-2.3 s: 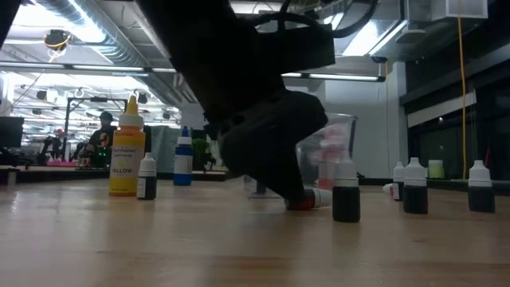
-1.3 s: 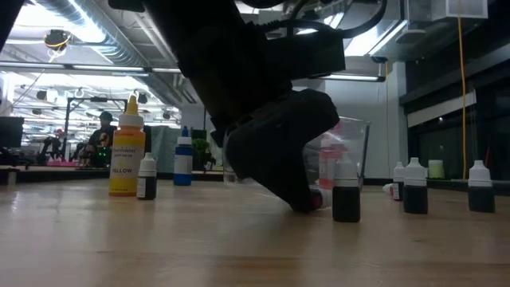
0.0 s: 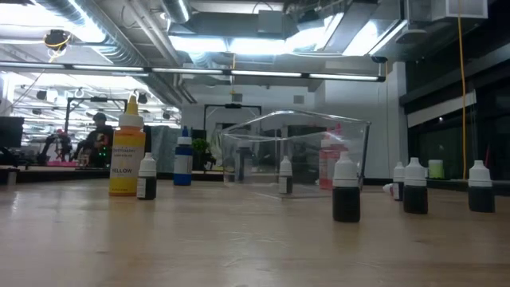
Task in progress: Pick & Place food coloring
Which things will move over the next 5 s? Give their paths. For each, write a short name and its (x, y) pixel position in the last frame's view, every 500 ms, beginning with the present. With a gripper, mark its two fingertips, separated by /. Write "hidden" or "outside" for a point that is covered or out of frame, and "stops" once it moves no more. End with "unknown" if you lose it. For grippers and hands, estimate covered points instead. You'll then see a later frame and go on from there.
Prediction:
small red dropper bottle: hidden hidden hidden hidden hidden hidden hidden (285, 30) (286, 55) (287, 88) (289, 109)
robot's right gripper: outside outside outside outside outside outside outside (291, 14)/(291, 21) (288, 64)/(289, 68) (296, 90)/(296, 93) (298, 118)/(297, 121)

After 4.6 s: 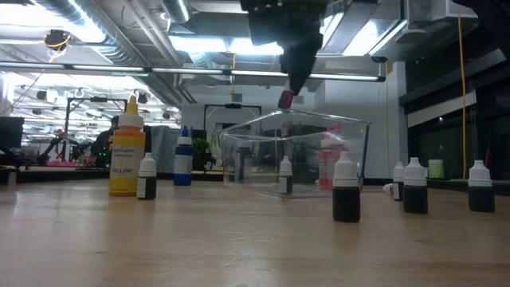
small red dropper bottle: (288, 94) (289, 112) (290, 131) (292, 148) (296, 162) (298, 171) (299, 171) (301, 174) stops
robot's right gripper: (296, 93)/(296, 96) (298, 121)/(297, 124) (305, 141)/(305, 143) (296, 142)/(296, 144) (296, 155)/(295, 157) (305, 168)/(304, 169) (308, 166)/(305, 169) (309, 166)/(306, 169) (305, 143)/(302, 147) (276, 62)/(274, 70) outside

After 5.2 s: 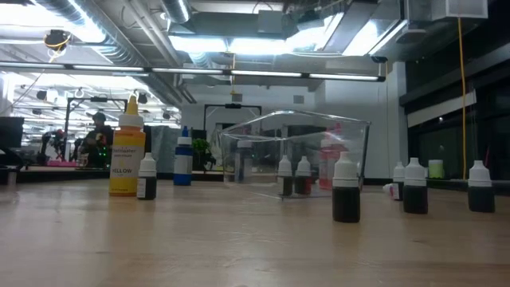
robot's left gripper: outside outside outside outside outside outside outside outside outside (135, 26)/(147, 21) (205, 54)/(199, 41)
robot's right gripper: outside outside (395, 31)/(395, 42) (404, 71)/(405, 80) (405, 99)/(408, 106) (398, 87)/(400, 95) stops

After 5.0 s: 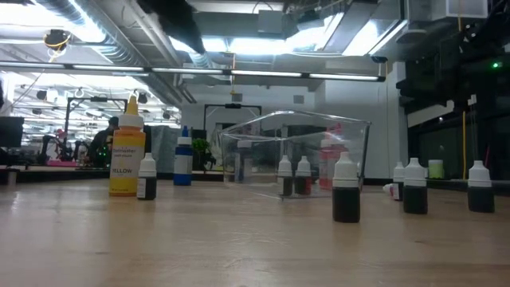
small dark bottle with white label: (147, 178) (147, 178) (147, 178) (147, 178) (147, 178) (145, 178) (161, 143) (190, 84) (249, 61) (279, 94) (286, 141)
robot's left gripper: (205, 54)/(199, 41) (198, 101)/(179, 88) (177, 142)/(142, 135) (169, 166)/(129, 165) (164, 167)/(133, 167) (151, 167)/(142, 167) (142, 158)/(135, 157) (193, 76)/(189, 73) (246, 54)/(245, 52) (276, 90)/(275, 89) (286, 139)/(286, 139)

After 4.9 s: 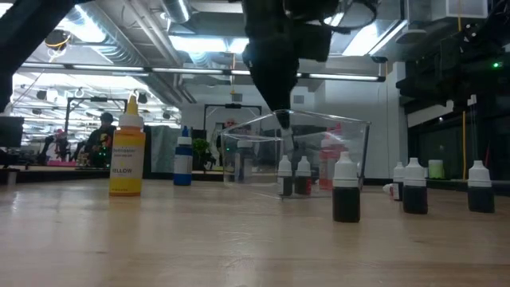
small red dropper bottle: (303, 176) (296, 176) (289, 176) (288, 176) (282, 176) stops
small dark bottle with white label: (287, 137) (283, 152) (279, 167) (276, 171) stops
small dark dropper bottle: (284, 177) (278, 177) (272, 176) (270, 176) (264, 176) stops
robot's left gripper: (286, 128)/(285, 128) (288, 153)/(288, 153) (283, 159)/(282, 160) (275, 160)/(273, 160) (270, 160)/(268, 159) (273, 137)/(272, 136) (207, 86)/(211, 76) (161, 100)/(165, 90) (132, 127)/(132, 123) (133, 127)/(134, 124) (130, 123)/(131, 120)

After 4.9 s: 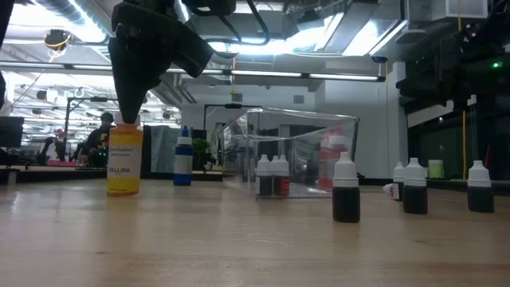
large yellow food coloring bottle: (125, 150) (162, 95) (202, 93) (246, 116) (268, 141) (274, 152) (276, 153) stops
robot's left gripper: (129, 125)/(130, 122) (162, 77)/(164, 72) (201, 56)/(204, 53) (250, 89)/(251, 88) (269, 124)/(269, 124) (275, 133)/(275, 134) (275, 133)/(274, 134) (274, 131)/(274, 133) (270, 110)/(272, 110) (232, 98)/(242, 99) (192, 109)/(201, 109)

